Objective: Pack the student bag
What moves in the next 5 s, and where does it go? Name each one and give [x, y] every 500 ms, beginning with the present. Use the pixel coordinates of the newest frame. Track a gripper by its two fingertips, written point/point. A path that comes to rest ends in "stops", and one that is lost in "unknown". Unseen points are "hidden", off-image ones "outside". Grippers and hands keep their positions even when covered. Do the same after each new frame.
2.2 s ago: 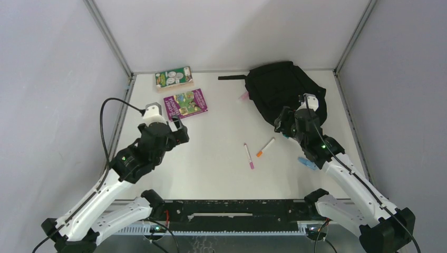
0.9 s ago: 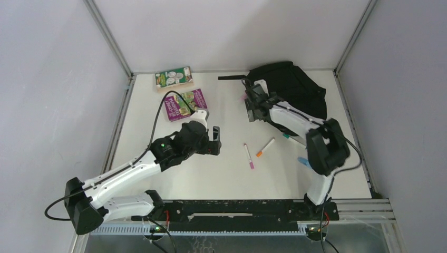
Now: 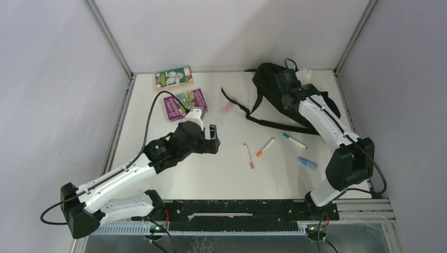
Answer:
black backpack: [295, 99] [298, 98] [301, 98] [304, 98] [301, 98] [295, 99] [289, 100] [291, 100] [292, 101] [301, 109] [303, 110]
white marker with teal cap: [295, 141] [295, 141] [295, 141] [295, 141] [292, 142] [285, 143] [278, 145] stops
robot's left gripper: [199, 139]/[219, 142] [199, 140]/[219, 142] [197, 140]/[217, 142] [197, 140]/[217, 142] [201, 142]/[221, 144] [203, 142]/[222, 145] [207, 141]/[227, 143] [242, 117]/[260, 116] [262, 115]/[269, 113] [267, 110]/[267, 110] [256, 103]/[263, 102]
robot's right gripper: [297, 106]/[297, 106] [291, 102]/[291, 102] [293, 96]/[296, 99] [295, 94]/[310, 107] [317, 114]/[323, 124] [294, 113]/[296, 117] [290, 115]/[304, 123] [308, 118]/[321, 130] [315, 115]/[320, 122] [321, 130]/[322, 132] [300, 123]/[315, 135]

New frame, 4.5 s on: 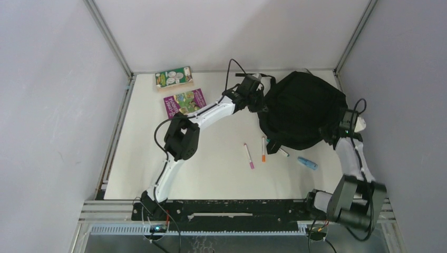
black backpack: [301, 110] [304, 110] [306, 110] [308, 106] [307, 104] [300, 105] [292, 107] stops
purple book: [185, 104] [185, 104] [185, 104] [185, 104] [185, 104] [185, 104] [185, 104] [185, 104] [185, 104] [186, 106] [190, 119]
robot's left gripper: [267, 110]/[267, 110] [256, 103]/[263, 102] [225, 107]/[238, 105] [220, 126]/[233, 124] [224, 124]/[235, 123] [224, 124]/[236, 123] [223, 124]/[234, 123] [222, 125]/[234, 123] [177, 111]/[193, 106] [172, 89]/[185, 83] [177, 111]/[188, 107]
robot's right gripper: [321, 130]/[323, 133] [299, 123]/[315, 134] [267, 138]/[286, 135] [279, 128]/[279, 128] [309, 84]/[309, 84] [279, 99]/[279, 99] [264, 113]/[281, 111] [259, 125]/[274, 119] [252, 118]/[268, 114] [244, 130]/[261, 125] [247, 136]/[264, 131]

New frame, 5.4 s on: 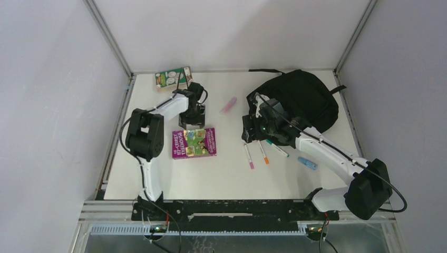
purple book: [194, 143] [194, 145] [197, 143] [200, 140] [201, 138] [200, 138] [201, 147] [202, 152] [203, 152] [204, 151] [204, 135]
robot's left gripper: [186, 128]/[200, 128] [176, 128]/[191, 124] [178, 165]/[190, 156] [187, 154]/[197, 145] [179, 146]/[190, 138] [178, 160]/[189, 151] [185, 156]/[195, 146] [188, 151]/[198, 142] [192, 150]/[202, 142] [193, 147]/[202, 139] [167, 141]/[183, 130]
robot's right gripper: [243, 137]/[259, 132] [220, 139]/[234, 131] [203, 131]/[216, 125] [214, 154]/[223, 151] [215, 164]/[227, 158] [204, 118]/[217, 115] [206, 148]/[218, 147] [209, 165]/[221, 167] [209, 148]/[218, 154] [215, 151]/[215, 151] [215, 136]/[215, 136]

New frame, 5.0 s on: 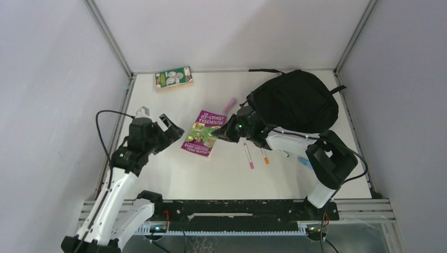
purple book: [204, 133] [204, 122] [201, 121] [200, 123] [197, 123] [192, 120] [198, 122] [210, 130] [213, 130] [217, 128] [231, 124]
robot's left gripper: [167, 142]/[183, 131] [186, 154]/[194, 141] [189, 146]/[193, 136] [188, 146]/[192, 134] [191, 138]/[193, 129] [182, 133]/[184, 129] [192, 127]/[194, 125] [199, 132]/[201, 130] [202, 133]/[204, 130] [205, 130]/[207, 128] [217, 125]/[219, 123]
robot's right gripper: [215, 135]/[215, 135] [214, 125]/[214, 125] [211, 125]/[211, 125] [211, 126]/[211, 126] [208, 128]/[208, 128] [218, 127]/[223, 132] [256, 122]/[268, 121] [260, 125]/[270, 124] [261, 122]/[270, 120] [261, 121]/[268, 120] [267, 104]/[267, 104]

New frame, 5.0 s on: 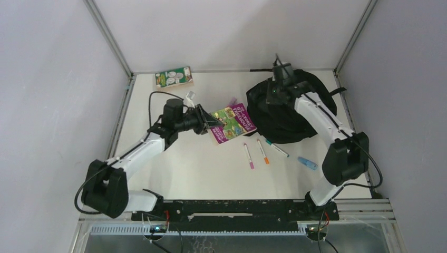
black backpack: [291, 106] [289, 109] [288, 111] [287, 114] [287, 116] stops
purple book: [232, 124] [245, 118] [258, 112] hidden hidden hidden [269, 112] hidden hidden hidden hidden
robot's left gripper: [220, 126]/[222, 124] [242, 110]/[244, 107] [262, 108]/[264, 104] [282, 103]/[283, 100] [279, 111]/[281, 108] [273, 113]/[283, 103] [253, 108]/[264, 100] [198, 98]/[212, 89] [156, 104]/[168, 92] [153, 91]/[161, 79] [161, 88]/[161, 87]
robot's right gripper: [269, 100]/[269, 100] [274, 92]/[274, 92] [272, 89]/[272, 89] [268, 89]/[268, 89] [266, 91]/[266, 91] [267, 95]/[267, 95] [273, 94]/[273, 94] [244, 104]/[257, 108] [256, 106]/[269, 110] [269, 112]/[284, 117] [269, 112]/[283, 117]

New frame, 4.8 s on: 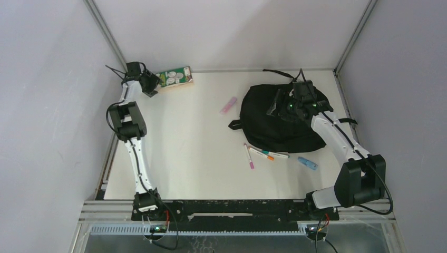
green book: [174, 78] [177, 82] [189, 114] [206, 140] [204, 144] [202, 147] [201, 152] [200, 157] [203, 161] [208, 150] [212, 130]
robot's left gripper: [158, 92]/[163, 83] [162, 90]/[162, 90] [173, 119]/[173, 119] [184, 146]/[184, 146] [178, 149]/[178, 149] [177, 135]/[177, 135] [184, 140]/[184, 140] [185, 147]/[185, 147] [187, 148]/[187, 148] [178, 138]/[191, 145] [171, 126]/[189, 137]
robot's right gripper: [269, 112]/[283, 117] [268, 113]/[282, 118] [255, 117]/[270, 120] [226, 134]/[241, 133] [217, 148]/[231, 146] [216, 136]/[227, 131] [212, 143]/[218, 130] [210, 150]/[213, 138] [206, 158]/[204, 147] [209, 147]/[210, 145] [222, 106]/[225, 108]

